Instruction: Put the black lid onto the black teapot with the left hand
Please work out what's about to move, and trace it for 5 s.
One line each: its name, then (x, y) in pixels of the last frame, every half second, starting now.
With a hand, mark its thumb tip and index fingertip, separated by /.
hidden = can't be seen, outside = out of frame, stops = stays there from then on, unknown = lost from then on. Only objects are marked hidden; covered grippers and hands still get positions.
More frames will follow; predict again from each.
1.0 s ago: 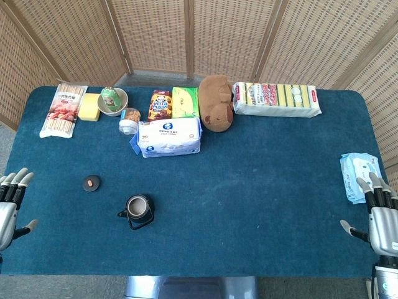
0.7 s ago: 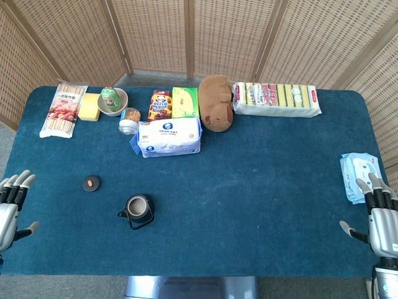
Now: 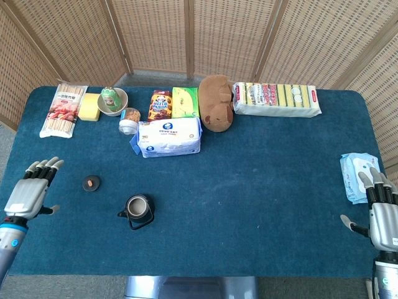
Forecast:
black teapot lid: (91, 183) (91, 183) (91, 183) (91, 183) (91, 183) (91, 183) (91, 183) (91, 183) (89, 181) (109, 179) (135, 188)
left robot hand: (58, 207)/(62, 161) (74, 193)/(82, 155) (85, 190)/(92, 166) (85, 193)/(94, 170) (86, 193)/(94, 172) (87, 193)/(95, 173) (87, 193)/(96, 174) (86, 192)/(96, 177) (85, 190)/(95, 174) (102, 189)/(115, 173) (127, 196)/(143, 181)
right robot hand: (342, 216)/(360, 173) (343, 214)/(362, 172) (346, 214)/(365, 171) (347, 213)/(367, 171) stops

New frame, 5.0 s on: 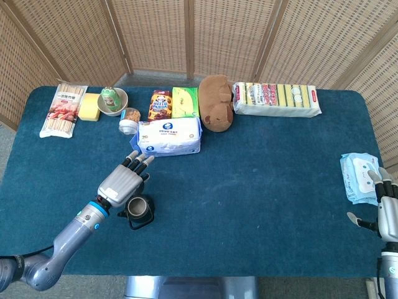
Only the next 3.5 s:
black teapot lid: (135, 188) (140, 202) (140, 205) stops
left robot hand: (127, 196)/(143, 181) (132, 210)/(149, 196) (133, 213)/(149, 200) (131, 213)/(147, 201) (129, 213)/(146, 197) (125, 213)/(151, 182) (111, 207)/(135, 169) (77, 213)/(85, 168)

